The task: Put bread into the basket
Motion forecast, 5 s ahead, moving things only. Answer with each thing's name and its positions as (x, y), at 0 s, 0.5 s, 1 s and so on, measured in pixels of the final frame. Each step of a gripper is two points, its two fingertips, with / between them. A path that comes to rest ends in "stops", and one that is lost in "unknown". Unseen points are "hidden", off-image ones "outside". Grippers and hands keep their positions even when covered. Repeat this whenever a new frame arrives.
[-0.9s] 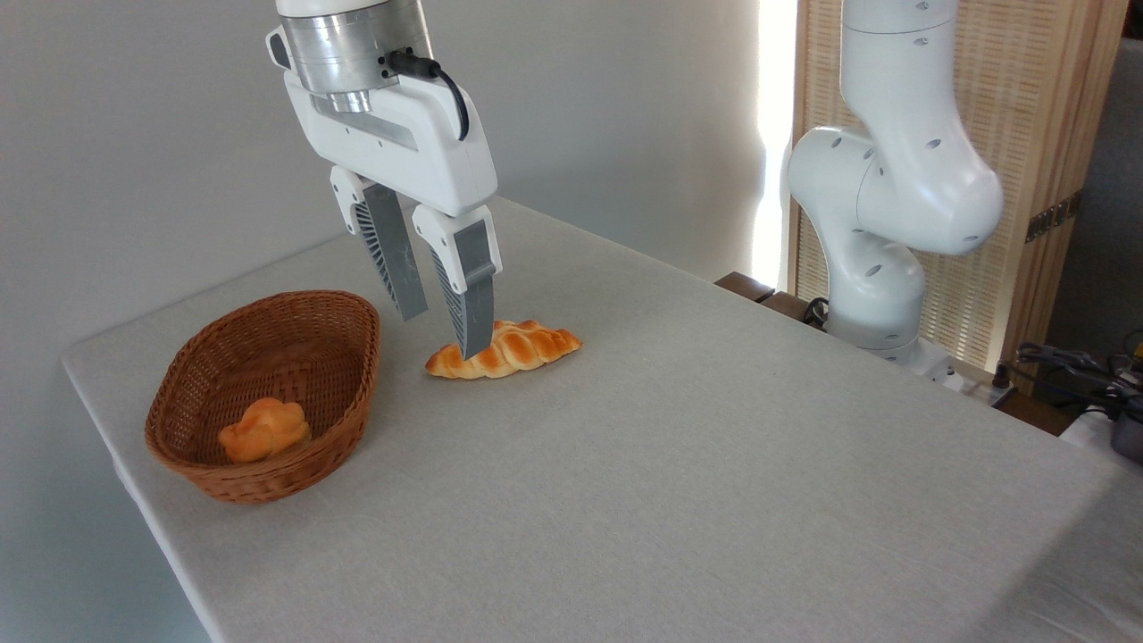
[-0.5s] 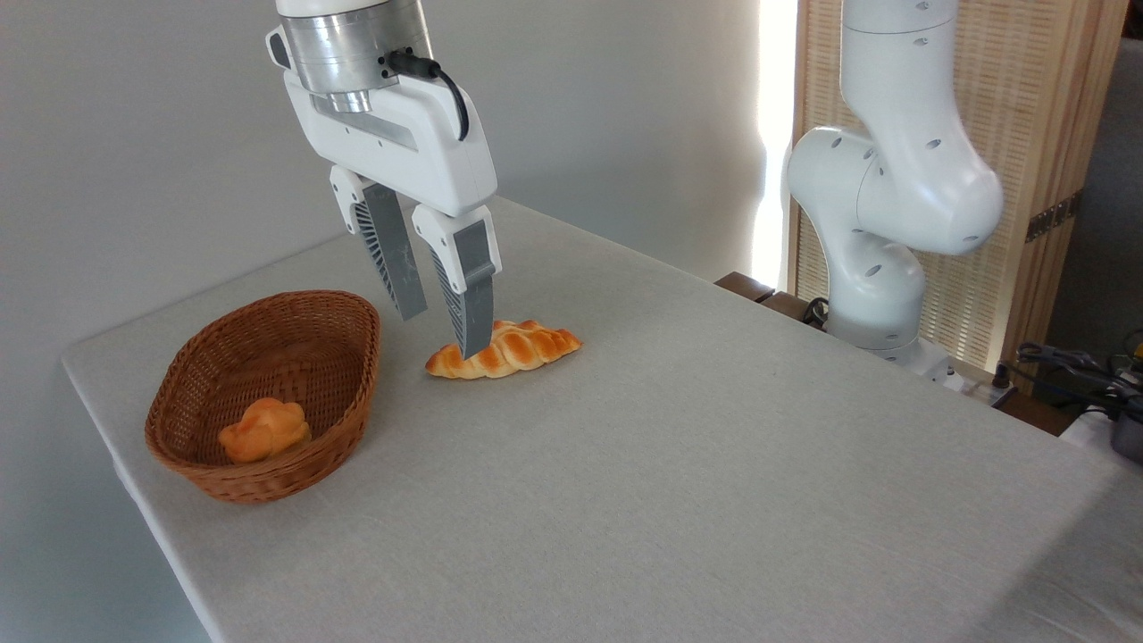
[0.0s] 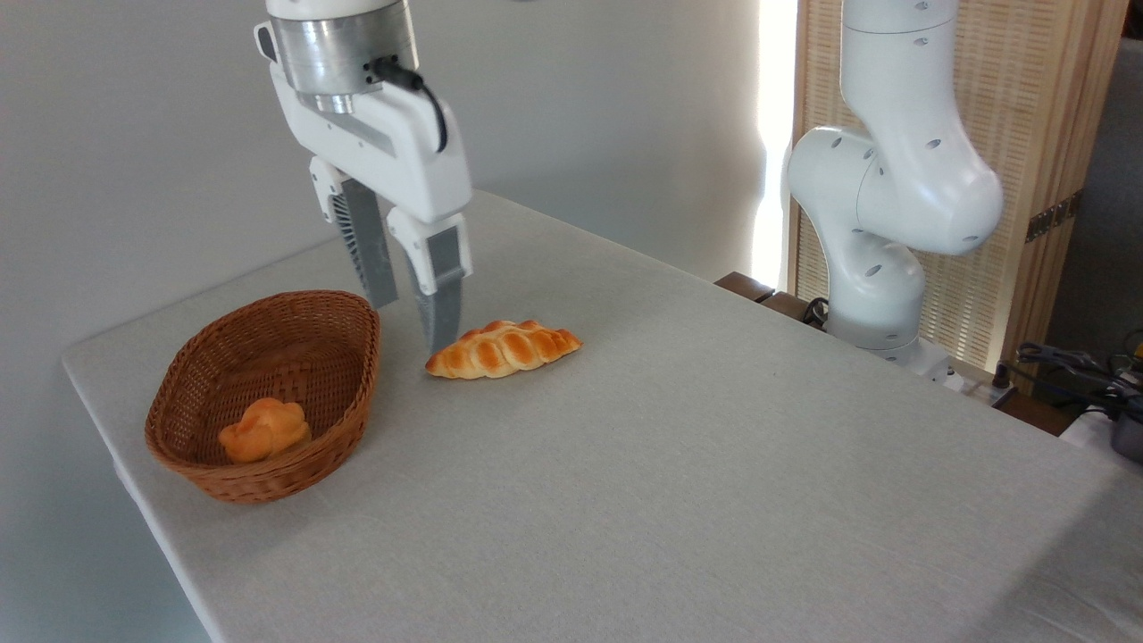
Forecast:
croissant: (504, 350) (504, 350) (504, 350) (504, 350) (505, 349) (476, 327) (356, 309) (285, 316) (278, 329) (283, 354) (288, 370)
robot gripper: (445, 350)/(384, 304) (443, 339)/(413, 300) (469, 355)/(445, 313) (495, 371)/(478, 327) (505, 370)/(493, 335) (473, 343)/(464, 317) (354, 324)/(350, 300) (289, 334)/(287, 308) (288, 355)/(286, 324) (311, 340)/(283, 300) (371, 331)/(317, 287)

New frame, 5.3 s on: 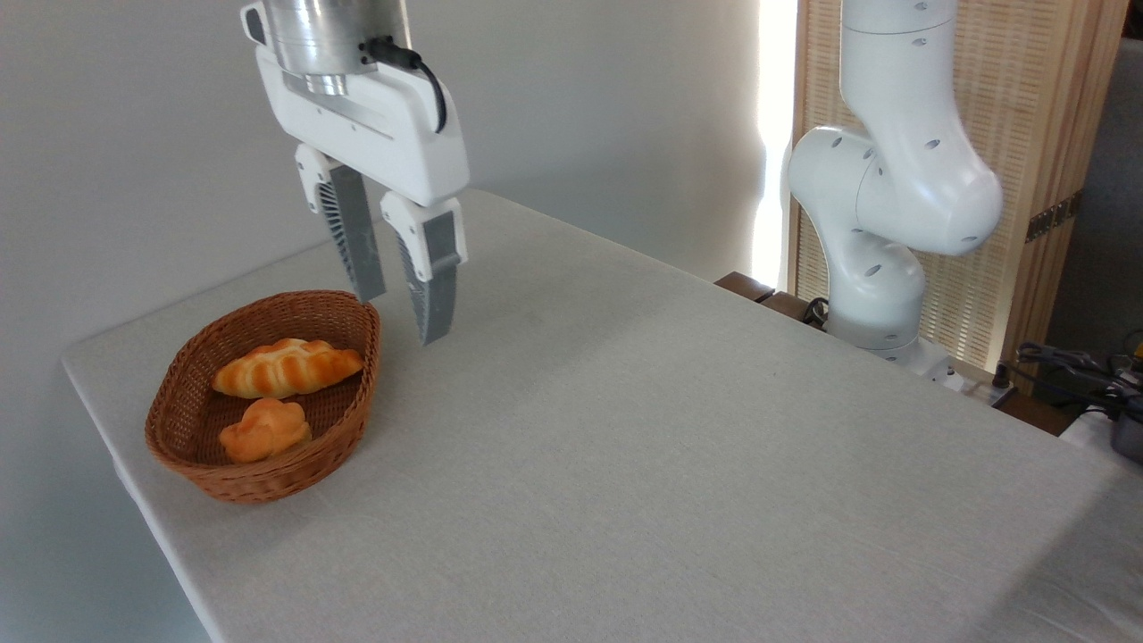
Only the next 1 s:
robot gripper: (436, 339)/(371, 296) (470, 339)/(406, 300) (479, 337)/(414, 298)

